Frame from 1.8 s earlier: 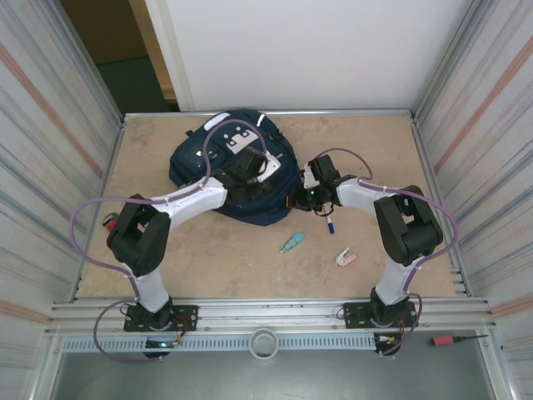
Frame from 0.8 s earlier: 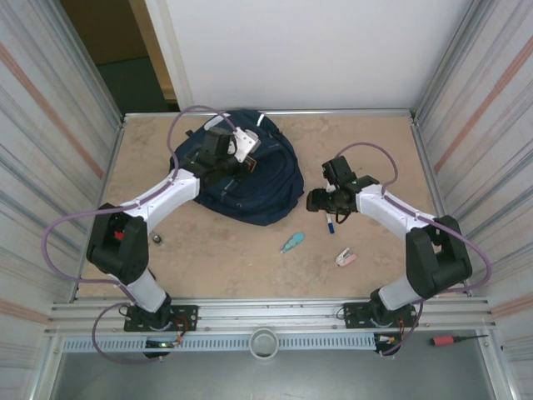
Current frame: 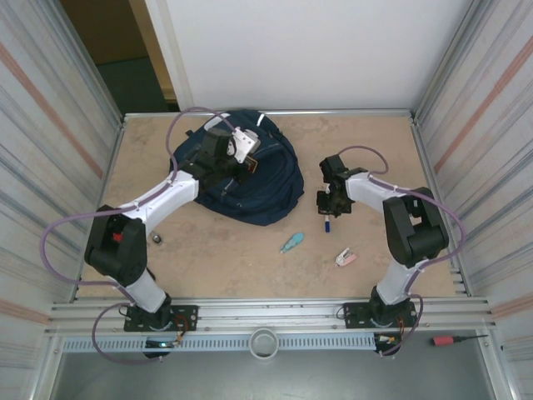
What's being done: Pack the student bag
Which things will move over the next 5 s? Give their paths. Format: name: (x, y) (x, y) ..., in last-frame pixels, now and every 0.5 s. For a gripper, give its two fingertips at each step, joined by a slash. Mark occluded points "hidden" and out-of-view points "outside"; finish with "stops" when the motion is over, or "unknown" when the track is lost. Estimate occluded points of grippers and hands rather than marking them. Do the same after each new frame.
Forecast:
white marker with blue cap: (327, 216) (277, 171) hidden hidden hidden hidden hidden hidden hidden hidden hidden
teal correction tape: (292, 242) (292, 242) (292, 242) hidden hidden hidden (292, 212) (265, 186) (246, 167) stops
left gripper: (255, 163)/(252, 169) (251, 155)/(249, 160) stops
right gripper: (322, 210)/(331, 212) (279, 163)/(277, 171) (262, 159)/(272, 176) (261, 181)/(272, 199) (269, 222)/(276, 234) (277, 227)/(282, 237) (285, 209)/(289, 219) (269, 173)/(275, 187) (269, 167)/(273, 181) (303, 214)/(317, 224) (321, 240)/(340, 248)

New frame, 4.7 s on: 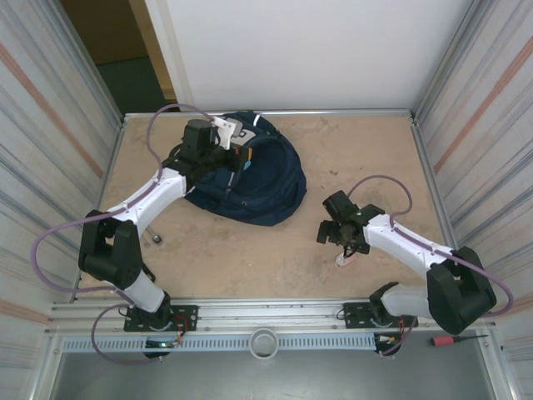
pink mini stapler: (346, 258) (340, 254) (334, 250) (320, 235) (282, 179) (260, 160) (257, 157) hidden hidden hidden hidden
left gripper: (251, 152)/(249, 157) (251, 152)/(249, 157) (251, 152)/(250, 157) (252, 152)/(250, 157) (252, 152)/(250, 157) (252, 152)/(250, 157) (252, 153)/(250, 158) (270, 176)/(268, 182) (236, 169)/(236, 175) (231, 175)/(231, 180) (240, 184)/(239, 189)
right gripper: (321, 239)/(343, 248) (321, 240)/(338, 249) (321, 242)/(334, 249) (313, 230)/(321, 237) (281, 172)/(283, 182) (260, 154)/(264, 164) (270, 164)/(274, 177) (302, 168)/(304, 179) (276, 166)/(278, 178) (269, 169)/(272, 178) (277, 182)/(280, 191)

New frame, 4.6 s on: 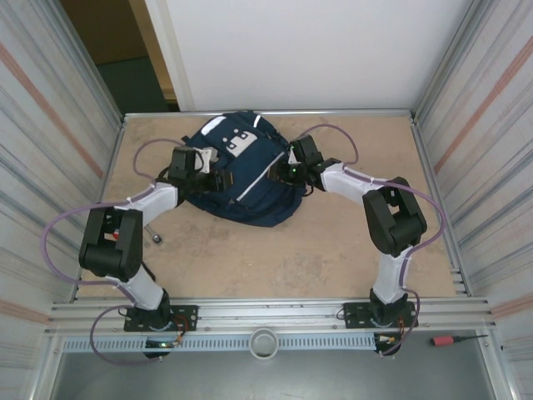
navy backpack: (241, 169) (249, 175) (257, 181) (259, 182) (259, 182) (259, 182) (256, 181) stops
left gripper: (232, 177)/(232, 182) (242, 186)/(241, 191) (252, 195)/(251, 200) (254, 197)/(253, 202) (254, 197)/(253, 202) (254, 197)/(253, 202) (248, 195)/(247, 201) (261, 201)/(256, 212) (272, 207)/(265, 221) (281, 215)/(276, 223) (290, 215)/(279, 223)
right gripper: (270, 170)/(273, 178) (279, 184)/(282, 194) (289, 199)/(291, 210) (263, 225)/(268, 238) (257, 227)/(262, 238) (258, 227)/(262, 238) (279, 225)/(282, 234) (288, 218)/(291, 229) (296, 213)/(298, 224) (302, 214)/(304, 223) (304, 213)/(306, 222)

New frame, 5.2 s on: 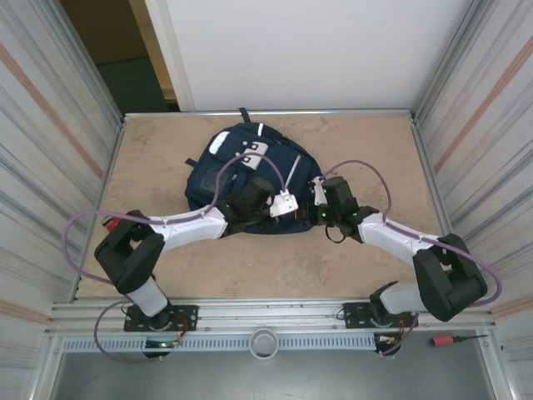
navy backpack: (254, 181) (253, 181) (253, 181) (252, 181) (251, 181) (250, 183) (250, 185) (250, 187) (249, 187) (247, 189) (245, 191)
left gripper: (295, 213)/(278, 223) (291, 214)/(275, 224) (286, 215)/(272, 224) (280, 213)/(268, 223) (272, 210)/(263, 219) (268, 211)/(263, 218) (272, 214)/(268, 221) (278, 215)/(273, 221) (266, 214)/(260, 220) (270, 216)/(265, 222) (270, 212)/(264, 219)
right gripper: (304, 212)/(306, 222) (300, 212)/(301, 222) (296, 212)/(297, 222) (290, 211)/(292, 220) (287, 206)/(288, 214) (292, 201)/(293, 209) (291, 204)/(292, 211) (288, 208)/(290, 215) (290, 200)/(292, 208) (286, 198)/(288, 207) (286, 201)/(287, 209)

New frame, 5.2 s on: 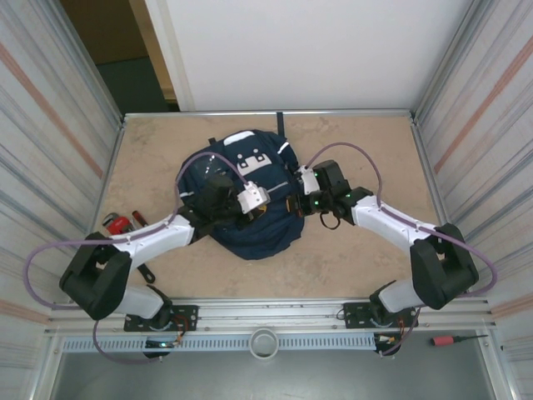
navy backpack: (244, 192) (243, 194) (242, 197) (243, 199) (241, 197) (244, 197) (248, 198) (255, 198) (261, 198) stops
left gripper: (266, 208)/(259, 216) (270, 212)/(265, 218) (275, 215)/(271, 221) (264, 208)/(257, 217) (264, 210)/(257, 220) (248, 200)/(242, 212) (230, 192)/(226, 206) (209, 188)/(207, 202) (192, 187)/(192, 201) (196, 191)/(195, 204) (199, 196)/(198, 205)
right gripper: (288, 201)/(289, 209) (286, 203)/(287, 211) (283, 205)/(285, 213) (283, 197)/(286, 205) (291, 190)/(292, 198) (296, 177)/(298, 185) (310, 174)/(321, 182) (339, 184)/(372, 192) (361, 192)/(413, 201) (358, 192)/(399, 200) (353, 192)/(354, 202)

